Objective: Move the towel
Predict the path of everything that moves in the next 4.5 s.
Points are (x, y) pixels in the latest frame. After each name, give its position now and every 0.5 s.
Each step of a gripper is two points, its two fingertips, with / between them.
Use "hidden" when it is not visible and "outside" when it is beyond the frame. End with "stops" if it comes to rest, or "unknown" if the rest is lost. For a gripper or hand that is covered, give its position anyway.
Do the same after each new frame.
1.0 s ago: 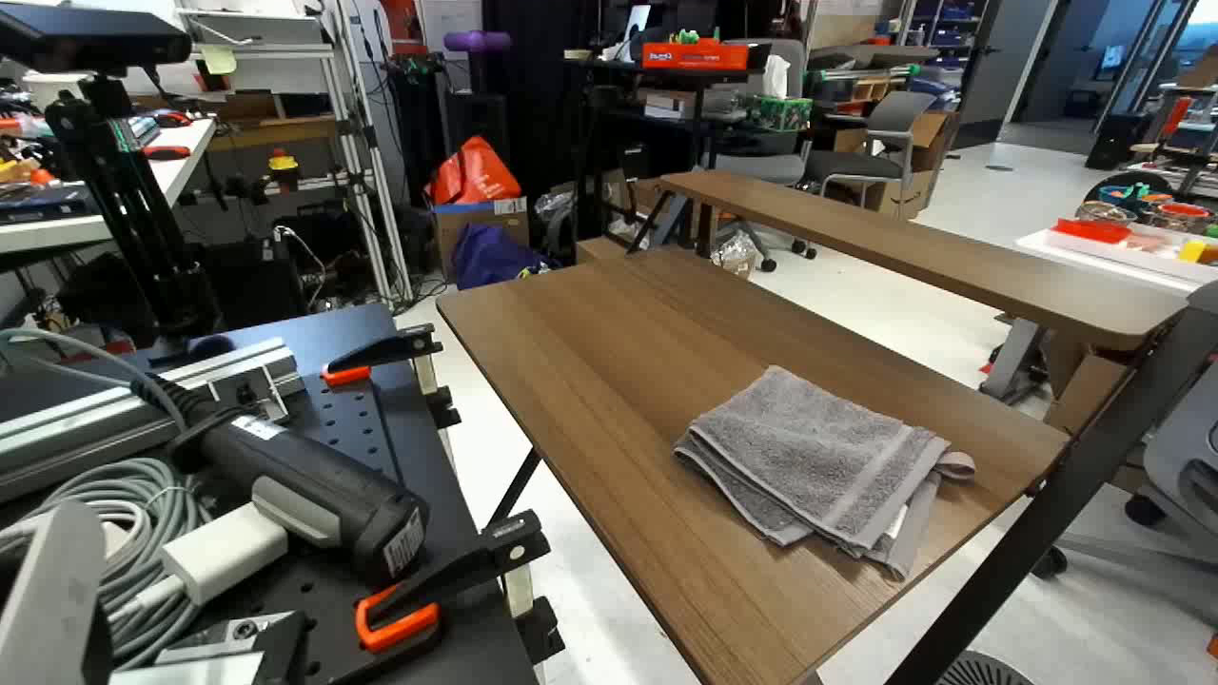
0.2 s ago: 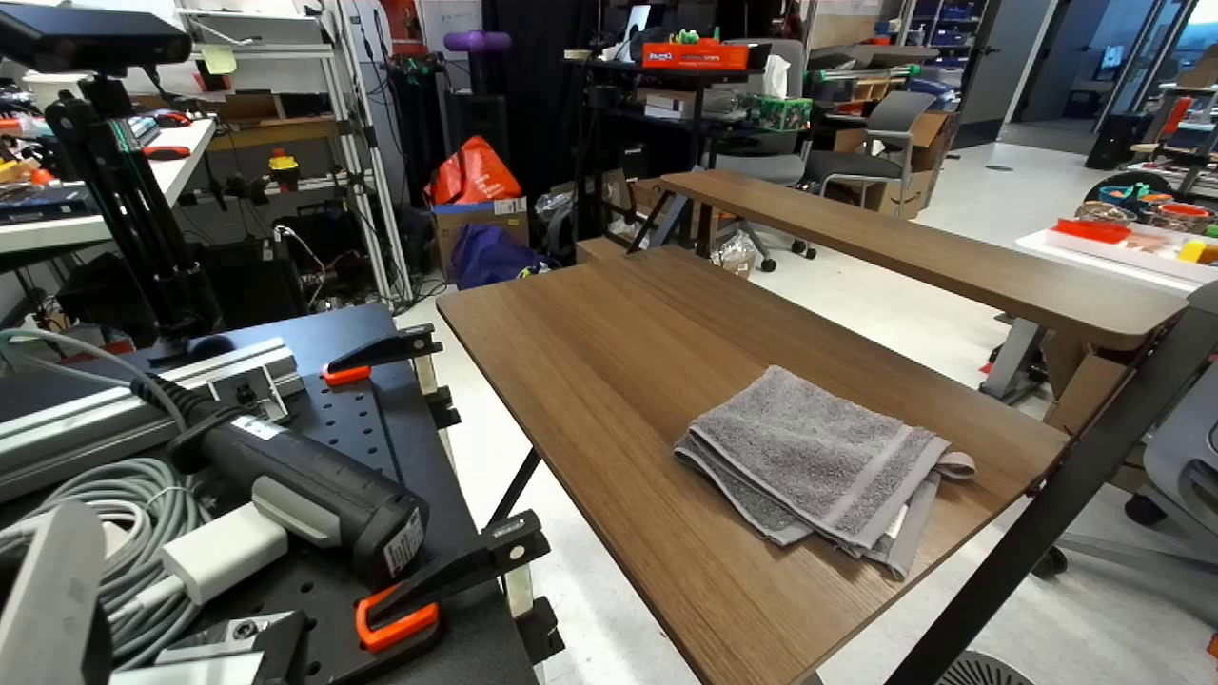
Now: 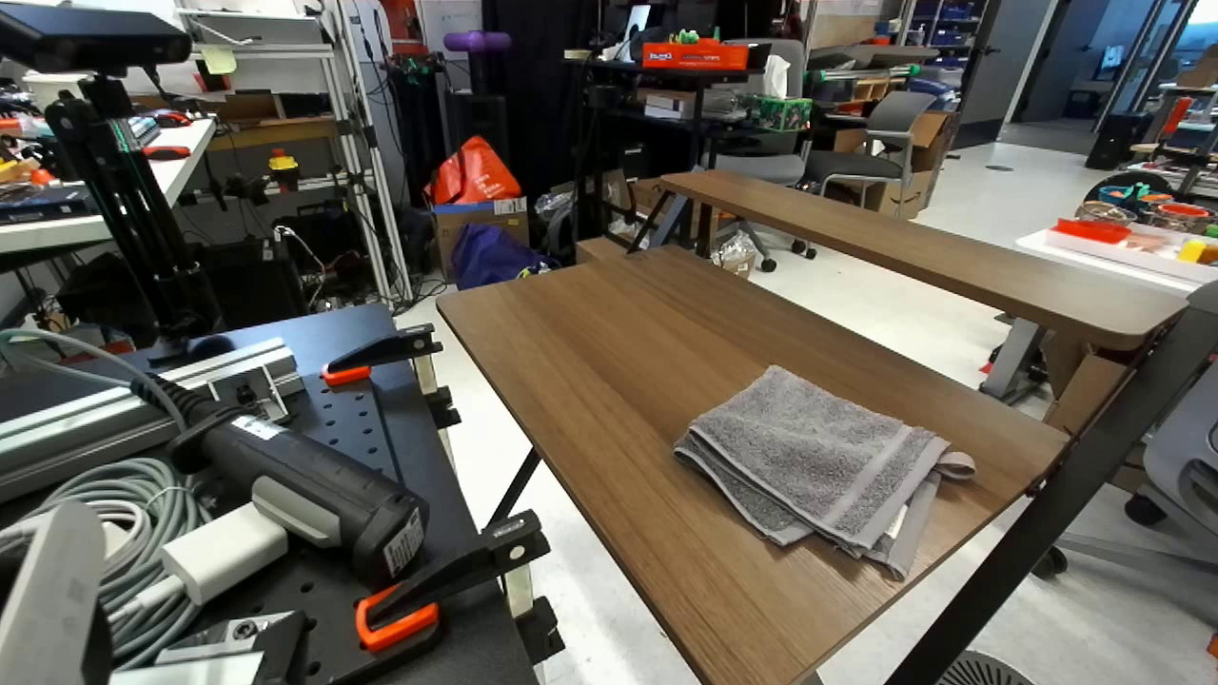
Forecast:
folded gray towel: (818, 462) (818, 462) (818, 462) (818, 462) (818, 462) (818, 462) (814, 459) (807, 453) (765, 409) (712, 358)
black robot gripper: outside outside outside outside (697, 207)/(687, 179) (765, 336)/(747, 282) (790, 423)/(773, 355) (789, 478)/(776, 406) (751, 447)/(742, 386) (703, 386)/(698, 339)

